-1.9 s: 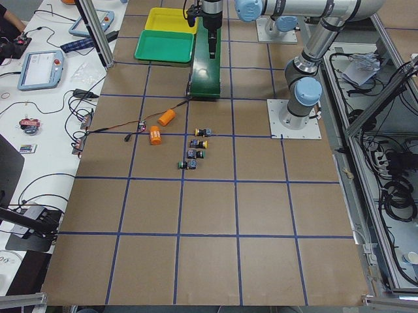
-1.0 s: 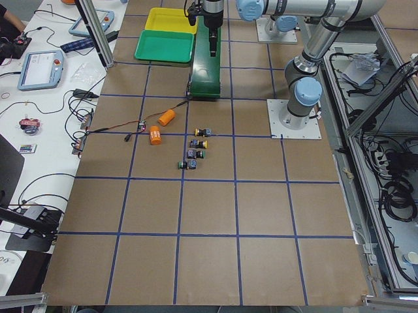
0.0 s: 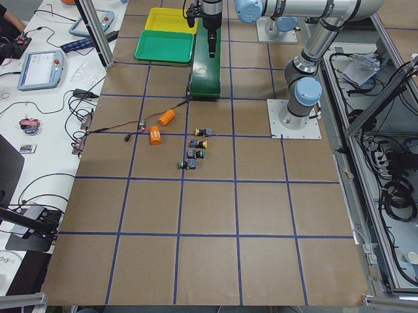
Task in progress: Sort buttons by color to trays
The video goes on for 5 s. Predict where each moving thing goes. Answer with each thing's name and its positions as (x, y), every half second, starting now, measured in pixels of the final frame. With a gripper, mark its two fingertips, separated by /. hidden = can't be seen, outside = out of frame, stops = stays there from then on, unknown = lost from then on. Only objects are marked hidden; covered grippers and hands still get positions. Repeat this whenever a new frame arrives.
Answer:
robot's left gripper: (212, 58)/(212, 45) (212, 58)/(212, 45) (209, 65)/(207, 51) (196, 83)/(194, 69) (175, 108)/(175, 93) (160, 123)/(160, 108) (154, 132)/(154, 117) (152, 136)/(153, 122) (152, 139)/(153, 124) stops

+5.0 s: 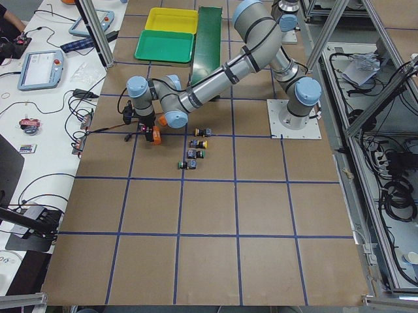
orange cylinder with white lettering: (155, 135) (155, 135) (155, 135) (159, 126) (169, 107) (178, 89) (187, 86) (195, 84) (202, 82) (202, 83) hidden
robot's left gripper: (153, 141)/(153, 126) (154, 142)/(154, 127) (155, 143)/(156, 128) (155, 142)/(155, 128) (158, 125)/(159, 112) (175, 97)/(179, 84) (191, 85)/(195, 73) (199, 87)/(203, 75) (201, 88)/(204, 77) (201, 85)/(205, 73) (191, 80)/(195, 67)

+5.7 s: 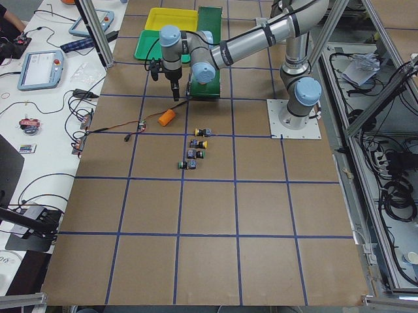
plain orange cylinder: (167, 117) (167, 117) (167, 117) (166, 118) (171, 111) (180, 99) (188, 88) (193, 84) (198, 80) (203, 77) (204, 74)
robot's left gripper: (177, 100)/(175, 87) (169, 113)/(164, 100) (169, 119)/(163, 107) (168, 122)/(164, 112) (168, 122)/(164, 115) (174, 103)/(167, 97) (191, 90)/(184, 86) (205, 80)/(197, 77) (208, 80)/(200, 77) (209, 80)/(195, 74) (203, 82)/(191, 73)

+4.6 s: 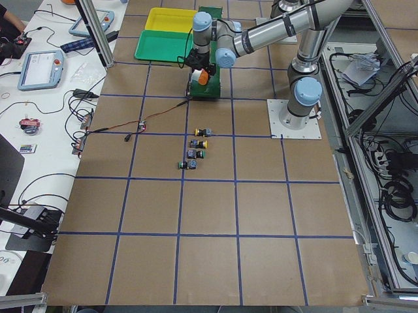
orange cylinder with white lettering: hidden hidden hidden hidden (206, 43) (207, 41) (207, 39) (207, 37) (207, 35) (208, 33) (208, 31)
plain orange cylinder: (204, 76) (204, 74) (204, 71) hidden hidden hidden (205, 61) (206, 59) hidden hidden hidden
yellow push button: (203, 132) (203, 132) (203, 132) (203, 132) (203, 132) (203, 132) (203, 132) (203, 129) (197, 116) (191, 102) (196, 92)
robot's left gripper: (209, 79)/(194, 73) (202, 83)/(190, 74) (199, 100)/(192, 88) (195, 113)/(195, 99) (195, 127)/(198, 113) (200, 135)/(202, 121) (202, 137)/(204, 123) (202, 134)/(203, 128) (194, 125)/(195, 119) (189, 102)/(191, 96) (194, 89)/(196, 83)

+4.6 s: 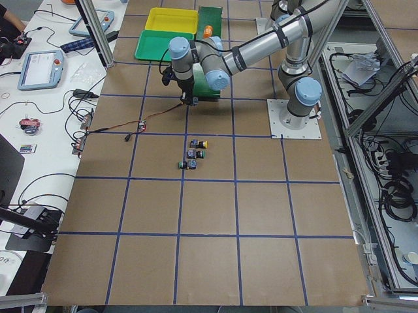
orange cylinder with white lettering: (208, 33) (208, 30) (208, 29) hidden hidden (208, 21) (208, 20) (209, 18) (209, 16) (209, 14) (209, 12)
plain orange cylinder: hidden hidden (206, 49) (206, 46) (206, 44) (207, 41) (207, 39) (207, 36) (208, 34) (208, 32) (208, 30)
yellow push button: (190, 100) (196, 91) (201, 85) (202, 83) (203, 82) (204, 78) hidden (204, 72) (204, 70) (204, 68) (204, 65)
robot's left gripper: (189, 99)/(191, 93) (196, 89)/(197, 83) (201, 88)/(203, 82) (201, 89)/(204, 77) (194, 89)/(198, 76) (192, 110)/(194, 96) (191, 129)/(194, 114) (190, 138)/(193, 123) (189, 146)/(192, 132) stops
robot's right gripper: outside outside outside outside outside outside outside outside (207, 3)/outside (205, 8)/outside (205, 9)/(206, 1)

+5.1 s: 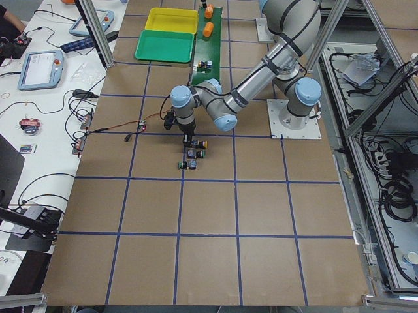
orange cylinder with white lettering: (209, 11) (209, 10) (209, 8) (209, 6) (209, 4) (209, 2) (211, 2) (213, 2) stops
plain orange cylinder: (208, 29) (208, 28) (208, 26) (208, 24) (209, 22) (209, 20) (209, 17) (209, 15) (209, 13) (209, 11) (209, 9)
yellow push button: (199, 143) (199, 141) (199, 139) (198, 127) (197, 105) (197, 83) (198, 83) (199, 83) (200, 82) (201, 79) (201, 76)
robot's left gripper: (190, 146)/(192, 136) (191, 147)/(193, 138) (192, 141)/(193, 135) (185, 114)/(186, 109) (186, 92)/(187, 87) (193, 87)/(193, 82) (195, 89)/(195, 84) (194, 89)/(195, 80) (187, 91)/(186, 77) (186, 120)/(184, 105) (188, 146)/(187, 131)
robot's right gripper: (205, 9)/(206, 1) (204, 10)/(204, 2) (204, 12)/(205, 4) (204, 15)/(205, 7) (203, 22)/(203, 15) (203, 25)/(204, 18) (203, 29)/(203, 22) (203, 35)/(203, 28) (203, 37)/(203, 29) (203, 41)/(203, 33) (203, 43)/(204, 35)

